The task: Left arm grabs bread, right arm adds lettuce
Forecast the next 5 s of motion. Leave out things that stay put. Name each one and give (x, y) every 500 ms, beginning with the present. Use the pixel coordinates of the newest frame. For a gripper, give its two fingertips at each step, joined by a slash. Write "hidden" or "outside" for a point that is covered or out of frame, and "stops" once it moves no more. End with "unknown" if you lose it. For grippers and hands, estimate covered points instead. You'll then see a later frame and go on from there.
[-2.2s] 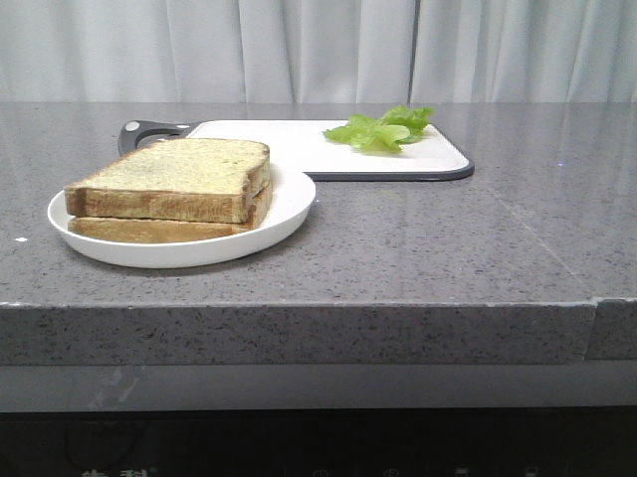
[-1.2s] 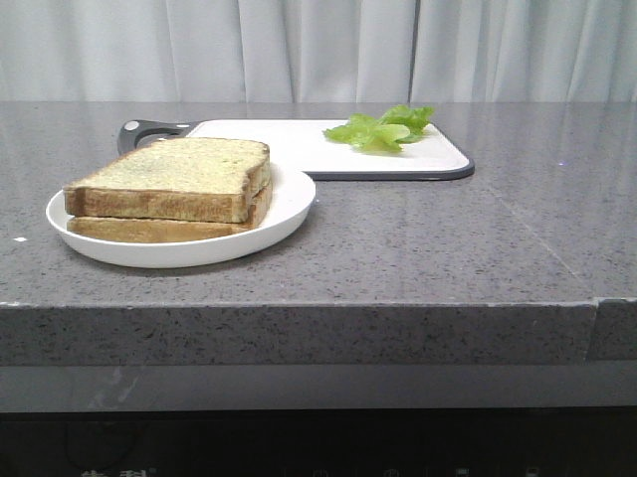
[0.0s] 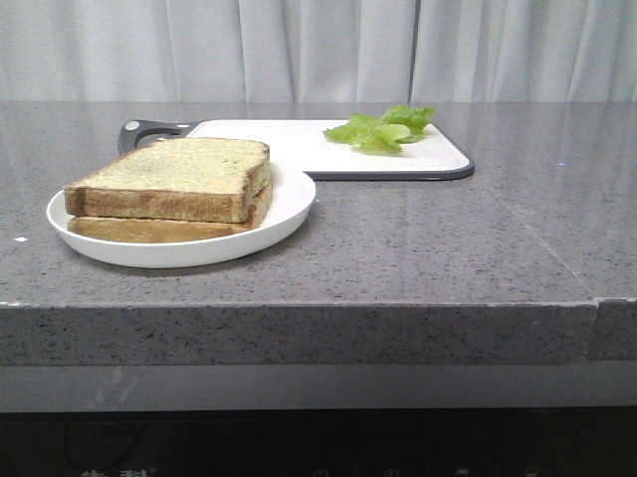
top bread slice: (169, 180) (169, 180) (169, 180) (170, 180) (172, 180) (173, 179) (157, 163) (67, 75) (10, 21) (1, 12) (1, 8)
robot's left gripper: outside outside outside/(56, 86) (98, 157)/(143, 146) (129, 171)/(167, 155) (131, 190)/(167, 174) (148, 179)/(154, 176) outside outside stops
robot's right gripper: outside outside outside outside outside outside outside outside (555, 5)/(609, 30) (447, 54)/(486, 76) (396, 105)/(429, 123)

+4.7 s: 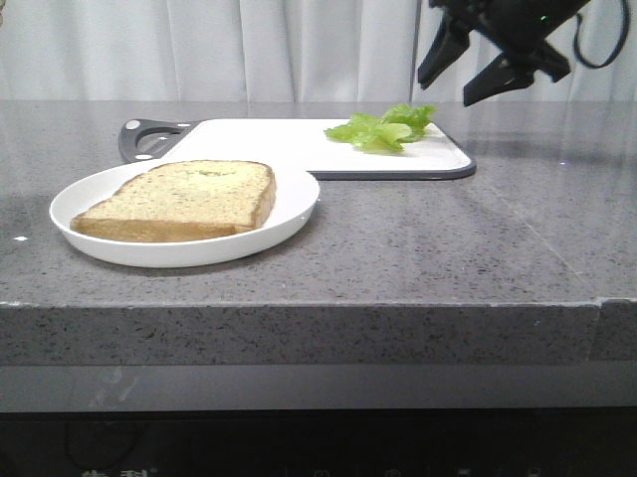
top bread slice: (1, 9) (1, 7) hidden hidden hidden hidden hidden hidden (46, 20) (151, 48) (147, 133)
green lettuce leaf: (380, 130) (370, 127) (367, 112) (346, 45) (246, 19) (162, 128) (177, 178) (182, 177) stops
bottom bread slice: (179, 203) (179, 203) (179, 203) (179, 203) (179, 203) (179, 203) (166, 204) stops
robot's left gripper: outside outside outside outside outside outside outside outside outside (111, 37)/(114, 30) (114, 121)/(117, 115)
robot's right gripper: (424, 76)/(459, 96) (386, 111)/(416, 126) (384, 116)/(387, 118) outside outside (181, 97)/(186, 103) (196, 132)/(216, 147) (266, 58)/(304, 76) outside outside outside/(554, 4)

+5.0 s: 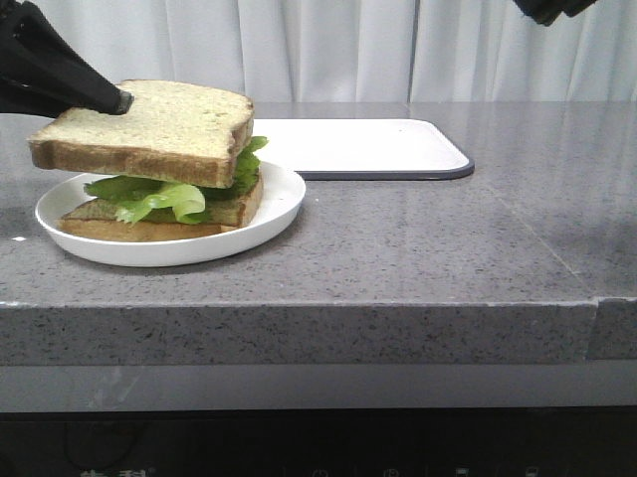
top bread slice: (147, 133) (153, 145) (157, 154) stops
robot's left gripper: (114, 121)/(117, 115) (106, 136)/(124, 101) outside/(40, 24) outside stops
robot's right gripper: outside/(554, 4) (521, 1)/(558, 5) outside outside stops

